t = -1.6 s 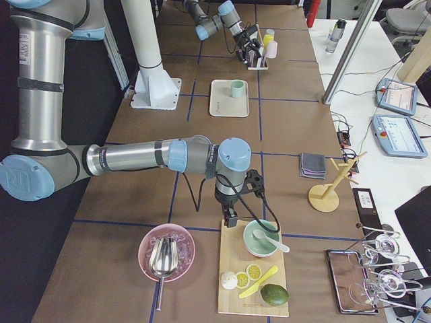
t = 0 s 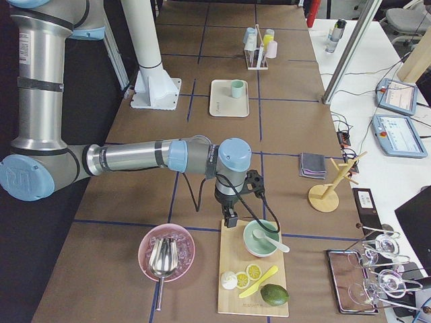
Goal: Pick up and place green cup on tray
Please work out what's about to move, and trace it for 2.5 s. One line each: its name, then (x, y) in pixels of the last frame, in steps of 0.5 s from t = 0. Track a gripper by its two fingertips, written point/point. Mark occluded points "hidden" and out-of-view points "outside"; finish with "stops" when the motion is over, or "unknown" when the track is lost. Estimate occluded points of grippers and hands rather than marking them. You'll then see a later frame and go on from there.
robot's left gripper: outside/(261, 4) outside outside outside outside outside

